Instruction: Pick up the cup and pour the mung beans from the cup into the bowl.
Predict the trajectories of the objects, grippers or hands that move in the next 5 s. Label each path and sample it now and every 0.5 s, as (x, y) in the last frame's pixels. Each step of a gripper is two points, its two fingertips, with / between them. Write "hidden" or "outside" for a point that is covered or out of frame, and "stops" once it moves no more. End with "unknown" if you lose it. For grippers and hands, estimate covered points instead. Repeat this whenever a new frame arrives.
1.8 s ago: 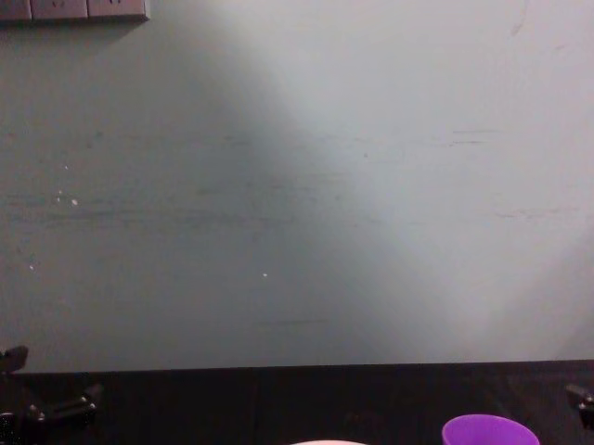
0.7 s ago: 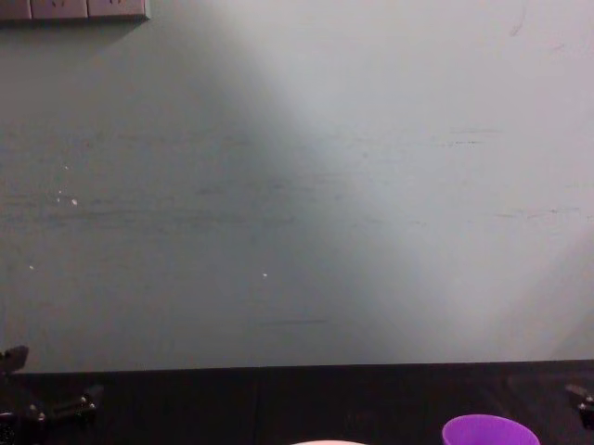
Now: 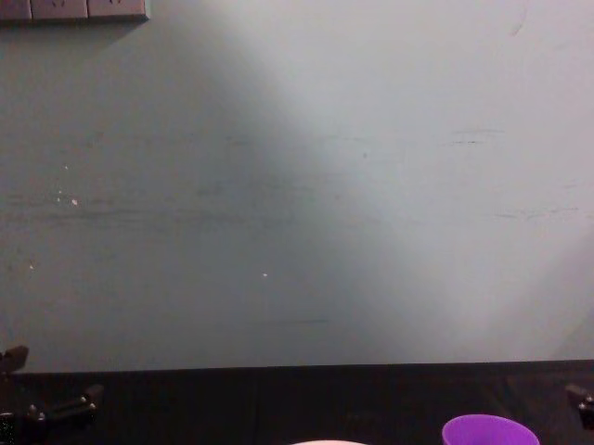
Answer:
purple plastic cup: (489, 438) (489, 438) (489, 438) (489, 438) (489, 438) (489, 438) (489, 438) (488, 436) (481, 434) (478, 435) (482, 418)
robot's right gripper: (573, 395)/outside (573, 395)/outside (573, 395)/outside (573, 395)/outside (582, 415)/outside outside outside outside outside/(516, 442) outside/(495, 443) outside

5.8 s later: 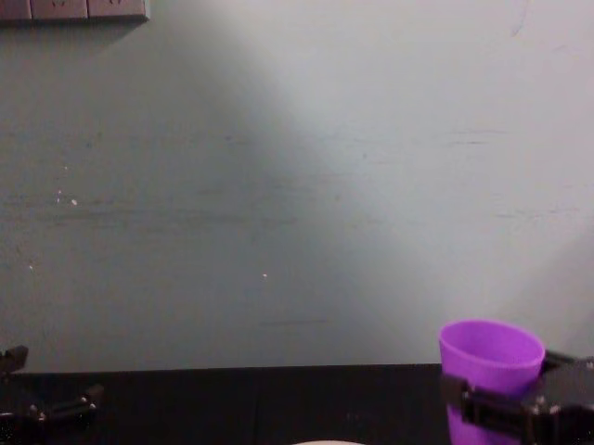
purple plastic cup: (488, 390) (484, 365) (484, 367) (484, 368) (484, 368) (484, 368) (484, 368) (484, 368) (484, 368) (484, 368) (478, 370)
robot's right gripper: (445, 384)/(491, 356) (440, 361)/(486, 337) (441, 363)/(486, 338) (441, 364)/(486, 339) (441, 364)/(486, 339) (441, 364)/(486, 339) (441, 364)/(486, 339) (441, 364)/(486, 339) (441, 364)/(486, 339) (441, 364)/(486, 339) (435, 370)/(480, 340)

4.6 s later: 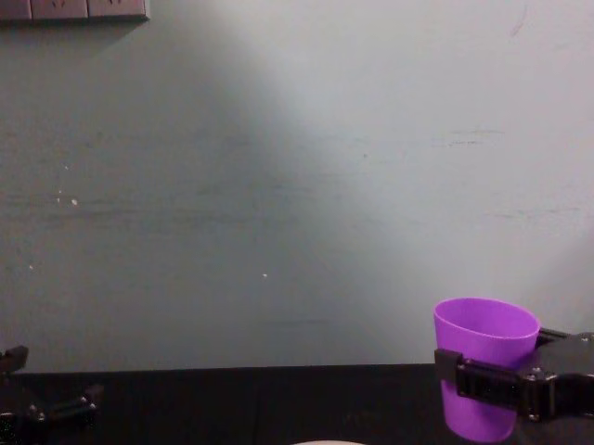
purple plastic cup: (484, 368) (471, 371) (439, 377) (415, 387) (394, 402) (378, 406) (369, 406) (361, 409) stops
mung beans: hidden hidden hidden hidden hidden hidden (365, 422) (358, 430) (350, 436) (343, 439) (342, 439)
robot's right gripper: (441, 364)/(486, 339) (429, 375)/(473, 341) (406, 403)/(443, 345) (391, 421)/(415, 348) (377, 437)/(389, 357) outside/(371, 364) outside/(364, 366) outside/(347, 363) outside/(338, 369) stops

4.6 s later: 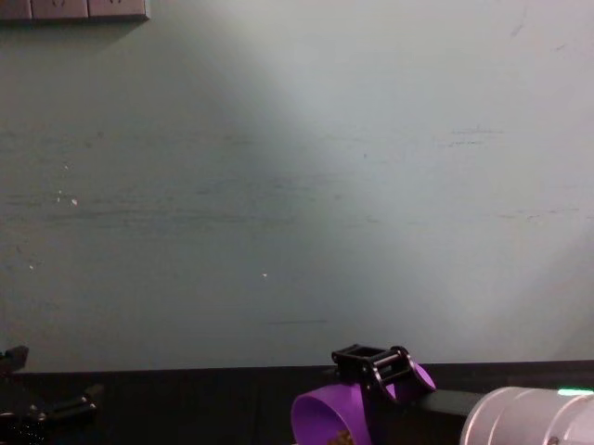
purple plastic cup: (357, 410) (358, 408) (359, 406) (360, 404) (362, 401) (361, 400) (363, 400) (363, 396) (358, 393) (357, 394) (361, 388)
robot's right gripper: outside/(336, 375) outside/(336, 371) outside/(337, 371) outside/(339, 370) outside/(339, 367) (366, 440)/(336, 363) outside/(332, 376) (373, 443)/(330, 374) (371, 439)/(321, 375) (373, 438)/(318, 380) (376, 431)/(322, 371)

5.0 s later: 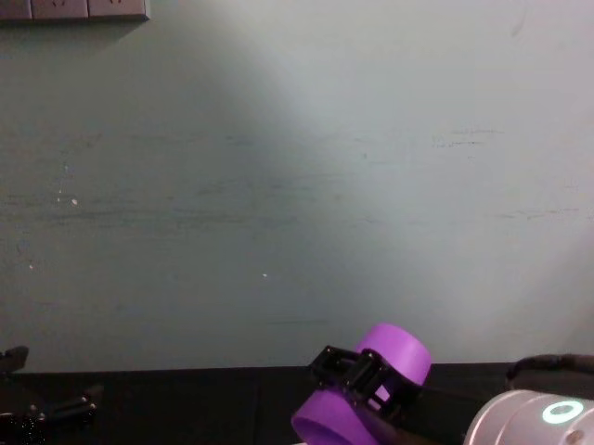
purple plastic cup: (361, 388) (381, 350) (436, 339) (484, 338) (497, 378) (493, 398) (489, 418) (487, 430) stops
robot's right gripper: (376, 431)/(322, 371) (383, 381)/(361, 301) (435, 358)/(457, 282) (455, 364)/(500, 313) (451, 377)/(497, 355) (450, 427)/(493, 410) (445, 443)/(489, 424) outside/(498, 420) (457, 352)/(522, 330) (547, 307)/outside (568, 392)/outside

